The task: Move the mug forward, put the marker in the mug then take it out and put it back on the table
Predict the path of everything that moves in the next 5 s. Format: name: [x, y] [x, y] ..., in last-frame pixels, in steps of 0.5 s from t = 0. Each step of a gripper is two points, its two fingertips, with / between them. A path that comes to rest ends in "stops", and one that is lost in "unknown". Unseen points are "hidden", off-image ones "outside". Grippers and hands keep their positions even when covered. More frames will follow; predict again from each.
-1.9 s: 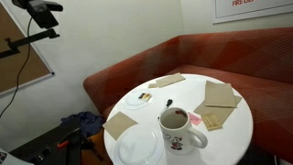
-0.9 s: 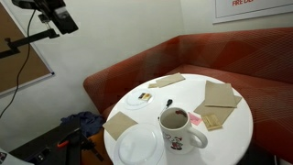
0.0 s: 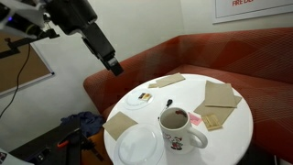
white cartoon mug: [179, 131] [179, 131] [179, 131] [179, 131] [179, 131] [179, 131] [179, 130] [178, 130] [177, 130] [175, 117] [172, 104]
gripper: [121, 73]/[112, 68] [138, 97]/[126, 88] [148, 115]/[134, 104] [160, 116]/[144, 106] [167, 111]/[149, 103] [169, 116]/[151, 108] [170, 126]/[154, 118] [168, 125]/[162, 122] [166, 122]/[164, 121] [163, 116]/[161, 115] [162, 100]/[161, 100]

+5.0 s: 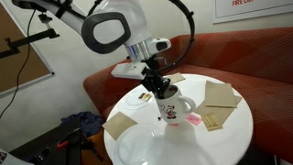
white cartoon mug: [172, 104] [175, 92] [176, 85] [178, 78] [180, 75] [183, 79] [184, 82] [185, 84] [185, 87] stops
gripper: [162, 100]/[161, 100] [163, 88]/[162, 88] [160, 79]/[159, 80] [165, 75]/[163, 75] [170, 76]/[169, 76] [172, 80]/[171, 80] [173, 83]/[172, 83] [174, 85]/[173, 85] [176, 85]/[173, 85] [182, 80]/[171, 81] [184, 69]/[166, 74]

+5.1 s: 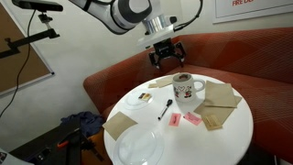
black-capped marker: [165, 110] [165, 110] [165, 110] [165, 110] [165, 110] [165, 110] [165, 110] [165, 110] [165, 108] [157, 97] [149, 84]
gripper: [182, 67]/[164, 72] [174, 60]/[154, 66] [162, 76]/[142, 79] [159, 92]/[140, 94] [163, 99]/[144, 100] [166, 103]/[149, 103] [171, 106]/[155, 104] [169, 109]/[162, 108] [167, 109]/[165, 108] [161, 98]/[159, 98] [152, 84]/[150, 84]

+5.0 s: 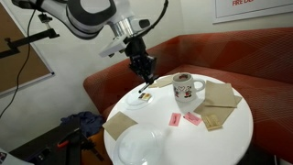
black-capped marker: [149, 84] [152, 72] [156, 61] [162, 55] [166, 57] [169, 60] [172, 60] [174, 60] [177, 63] [180, 66] [181, 73]
gripper: [152, 84]/[150, 84] [152, 67]/[150, 67] [156, 59]/[155, 59] [163, 54]/[162, 55] [167, 59]/[167, 58] [167, 60]/[168, 60] [173, 62]/[173, 61] [174, 61]/[174, 61] [177, 65]/[177, 65] [180, 66]/[180, 65] [184, 68]/[184, 68]

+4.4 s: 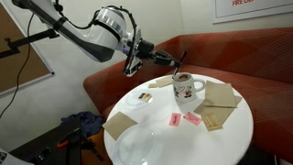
black-capped marker: [179, 65] [181, 72] [182, 79] [183, 85] stops
gripper: [179, 66]/[179, 65] [184, 67]/[183, 67] [187, 72]/[186, 70] [186, 72]/[185, 67] [184, 62]/[183, 56] [181, 50]/[180, 46] [180, 45]/[177, 43] [177, 44]/[173, 44] [173, 45]/[168, 45] [173, 47]/[164, 48] [173, 50]/[161, 50]

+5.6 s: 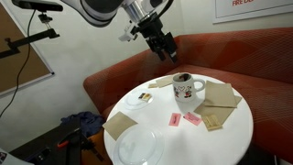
gripper: [176, 61]/[165, 60] [177, 69]/[168, 67] [183, 71]/[174, 69] [185, 71]/[177, 70] [186, 74]/[179, 72] [186, 77]/[179, 76] [185, 81]/[179, 79] [186, 82]/[180, 81] [183, 82]/[183, 82] [182, 75]/[182, 75] [178, 70]/[176, 70]

